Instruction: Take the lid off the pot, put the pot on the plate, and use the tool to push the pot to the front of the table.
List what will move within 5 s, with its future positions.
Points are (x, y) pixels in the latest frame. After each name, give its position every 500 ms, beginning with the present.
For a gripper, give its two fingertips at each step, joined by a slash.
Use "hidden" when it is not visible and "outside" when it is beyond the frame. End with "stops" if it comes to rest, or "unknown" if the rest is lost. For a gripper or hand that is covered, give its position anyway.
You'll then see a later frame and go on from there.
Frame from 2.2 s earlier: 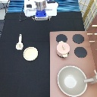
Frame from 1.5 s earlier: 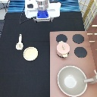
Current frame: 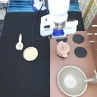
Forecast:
pink pot lid: (63, 48) (63, 48) (63, 48) (63, 48) (64, 48) (64, 47) (65, 42) (64, 34) (62, 30) (61, 32) (61, 36)
gripper: (52, 39)/(64, 38) (56, 46)/(68, 45) (58, 49)/(69, 48) (59, 49)/(70, 48) (62, 49)/(66, 48) (64, 49)/(65, 49) (64, 43)/(65, 43) (63, 35)/(64, 34) (62, 30)/(63, 30) (60, 32)/(61, 32) (61, 36)/(61, 36)

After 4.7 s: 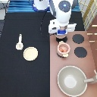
pink pot lid: (61, 33) (61, 37) (61, 38) (61, 38) (61, 38) hidden hidden hidden hidden hidden hidden
gripper: (60, 34)/(61, 34) (61, 37)/(62, 37) (60, 35)/(64, 35) (59, 30)/(69, 29) (57, 34)/(69, 34) (55, 40)/(67, 40) (53, 47)/(64, 48) (53, 50)/(63, 51) (52, 49)/(63, 49) (53, 49)/(61, 49) (57, 49)/(58, 49)

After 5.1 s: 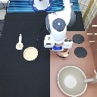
pink pot with food: (63, 49) (64, 50) (58, 49) (53, 48) (46, 47) (37, 46) (30, 46) (29, 48) (30, 50) (30, 51) (30, 52)
gripper: (57, 49)/(58, 49) (57, 50)/(59, 50) (54, 48)/(56, 48) (47, 46)/(49, 46) (38, 45)/(40, 45) (29, 44)/(31, 45) (20, 44)/(22, 44) (21, 46)/(23, 46) (23, 49)/(25, 49) (24, 51)/(25, 51) (23, 52)/(25, 52)

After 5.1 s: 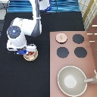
gripper: (23, 52)/(25, 52) (23, 52)/(27, 52) (17, 46)/(28, 46) (16, 39)/(27, 39) (11, 35)/(22, 35) (5, 32)/(16, 32) (7, 30)/(17, 31) (12, 32)/(22, 33) (13, 34)/(23, 35) (16, 37)/(25, 37) (16, 37)/(25, 37)

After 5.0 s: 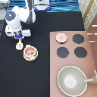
pink pot with food: (30, 52) (30, 52) (30, 52) (30, 52) (30, 52) (30, 52) (30, 54) (30, 60) (30, 65) (31, 69) (30, 73)
cream round plate: (31, 54) (31, 54) (31, 54) (31, 54) (31, 54) (31, 54) (31, 55) (31, 61) (31, 67) (31, 70) (30, 75)
cream slotted spatula: (20, 43) (19, 43) (21, 40) (22, 38) (24, 36) (31, 36) (30, 39) (28, 45) (28, 50) (32, 53) (34, 57)
gripper: (16, 37)/(25, 37) (16, 36)/(21, 36) (19, 37)/(21, 37) (20, 35)/(22, 35) (24, 28)/(26, 28) (29, 27)/(31, 27) (28, 31)/(30, 31) (26, 37)/(28, 36) (26, 42)/(28, 41) (31, 44)/(33, 44) (33, 48)/(35, 48)

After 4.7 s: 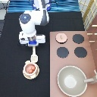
pink pot with food: (31, 69) (29, 76) (28, 80) (29, 85) (29, 90) (30, 92) stops
cream round plate: (31, 71) (30, 77) (29, 81) (30, 85) (30, 90) (31, 92) stops
cream slotted spatula: (34, 54) (34, 59) (28, 63) (28, 66) (28, 71) (28, 72) (30, 69) (32, 63) (35, 59) (38, 57) (39, 56)
gripper: (33, 45)/(35, 45) (33, 50)/(35, 50) (28, 53)/(31, 53) (27, 56)/(29, 56) (27, 60)/(30, 60) (27, 63)/(30, 63) (27, 58)/(30, 58) (28, 53)/(31, 53) (35, 51)/(38, 51) (39, 48)/(41, 48) (36, 47)/(39, 47)

